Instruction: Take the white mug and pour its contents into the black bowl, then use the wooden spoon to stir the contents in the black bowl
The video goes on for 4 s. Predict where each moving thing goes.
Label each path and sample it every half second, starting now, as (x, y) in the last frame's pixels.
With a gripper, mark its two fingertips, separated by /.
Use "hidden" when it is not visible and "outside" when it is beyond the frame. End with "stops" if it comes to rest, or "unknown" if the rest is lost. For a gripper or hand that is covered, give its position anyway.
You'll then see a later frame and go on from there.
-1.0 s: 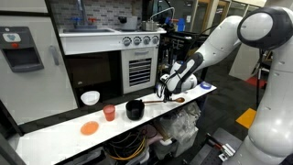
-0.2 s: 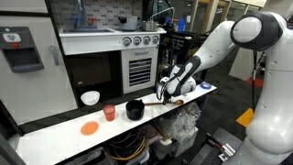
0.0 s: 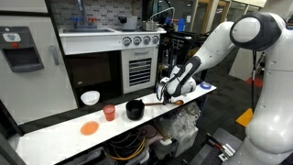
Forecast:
gripper: (164, 103)/(164, 104) (164, 103)/(164, 105) (164, 103)/(164, 105) (163, 100)/(165, 106) (163, 95)/(165, 103) (165, 87)/(168, 95) (172, 77)/(174, 86) (174, 67)/(173, 75) (175, 62)/(172, 70)

